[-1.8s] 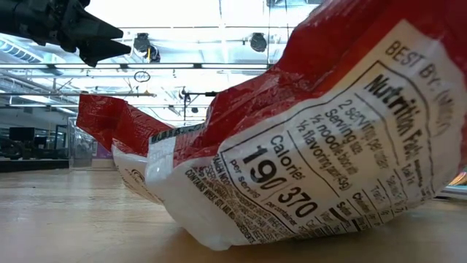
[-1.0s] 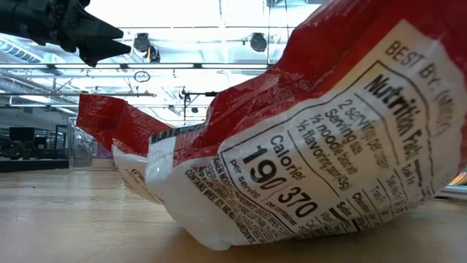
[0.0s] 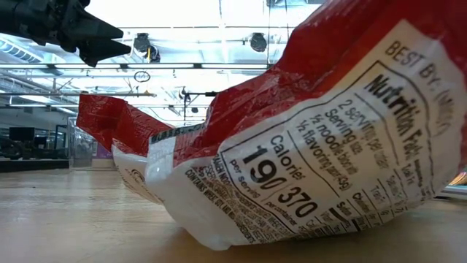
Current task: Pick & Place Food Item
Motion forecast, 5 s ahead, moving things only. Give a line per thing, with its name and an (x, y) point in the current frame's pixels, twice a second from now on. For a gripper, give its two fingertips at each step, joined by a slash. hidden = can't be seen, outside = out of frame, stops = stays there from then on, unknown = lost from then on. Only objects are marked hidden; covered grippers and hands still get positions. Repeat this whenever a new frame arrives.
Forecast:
robot's right gripper: (369, 155)/(369, 155) (351, 137)/(351, 137) (323, 97)/(323, 97) (301, 67)/(301, 67) (282, 67)/(282, 67) (251, 79)/(251, 79) (247, 119)/(247, 119) (248, 123)/(250, 120) (244, 123)/(249, 121) (245, 130)/(250, 128) (243, 143)/(246, 142)

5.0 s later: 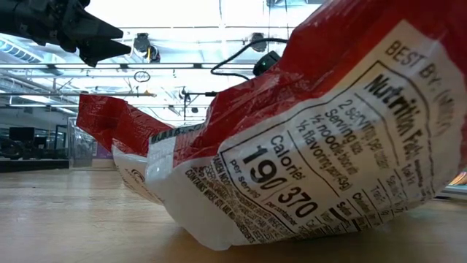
robot's right gripper: (243, 143)/(246, 142) (248, 94)/(250, 95) (269, 68)/(269, 68) (280, 113)/(280, 113) (271, 132)/(272, 132) (271, 125)/(271, 125) outside/(346, 14) outside outside outside outside

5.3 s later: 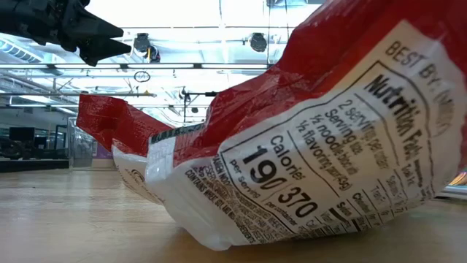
blue and yellow snack packet: hidden hidden (309, 26) hidden hidden hidden (300, 56) (299, 58) (299, 58) (298, 57) (268, 49)
robot's left gripper: (132, 49)/(124, 33) (132, 49)/(124, 33) (133, 46)/(125, 29) outside (137, 11)/outside (189, 17)/outside (248, 49)/(260, 42) (270, 48)/(283, 41) (272, 51)/(280, 48) (280, 46)/(280, 45) (251, 32)/(252, 32)
robot's right gripper: outside outside outside (328, 8)/(328, 8) (315, 30)/(315, 30) (309, 28)/(309, 28) (306, 18)/(306, 18) (305, 19)/(305, 19) (305, 18)/(305, 18) (305, 20)/(305, 20) (311, 16)/(310, 31)

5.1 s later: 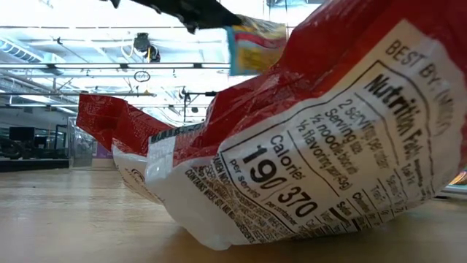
blue and yellow snack packet: (260, 47) (225, 47) (223, 93) hidden hidden (237, 113) (242, 110) hidden hidden hidden hidden
robot's left gripper: (240, 23)/(241, 22) (204, 29)/(204, 29) (202, 74)/(202, 73) (216, 95)/(216, 95) (214, 111)/(214, 111) (219, 84)/(219, 84) (224, 87)/(224, 86) (211, 120)/(212, 119) (207, 127)/(208, 126) (194, 124)/(195, 124) (194, 125)/(196, 124)

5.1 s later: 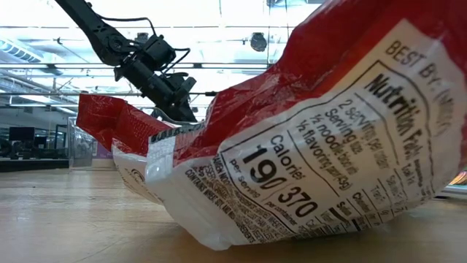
robot's left gripper: (194, 125)/(197, 123) (195, 102)/(203, 95) (204, 93)/(211, 85) (208, 90)/(215, 82) (210, 85)/(217, 76) stops
robot's right gripper: (318, 13)/(316, 29) (318, 13)/(316, 29) (321, 5)/(314, 24) (363, 87)/(359, 98) (459, 142)/(452, 156) outside (394, 129)/(397, 131) (379, 160)/(380, 158) (392, 153)/(393, 151) (420, 161)/(420, 159) (397, 157)/(397, 157)

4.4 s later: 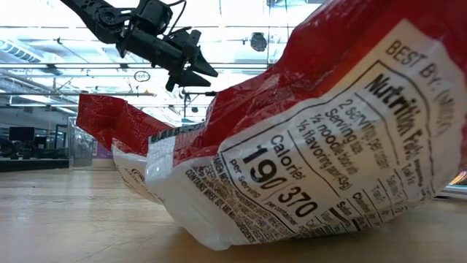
robot's left gripper: (211, 84)/(218, 75) (211, 84)/(218, 75) (220, 67)/(225, 56) (241, 37)/(247, 23) (280, 68)/(288, 59) (284, 63)/(293, 49) (283, 68)/(288, 61) (282, 48)/(282, 47) (261, 45)/(261, 44) (249, 78)/(249, 78) (247, 109)/(247, 109)
robot's right gripper: (420, 160)/(419, 158) (408, 159)/(408, 159) (347, 123)/(347, 123) (306, 86)/(306, 86) (301, 75)/(301, 75) (300, 72)/(300, 72) (297, 64)/(297, 64) (299, 65)/(300, 65) (305, 45)/(310, 49) (313, 42)/(317, 46) (312, 41)/(316, 46)

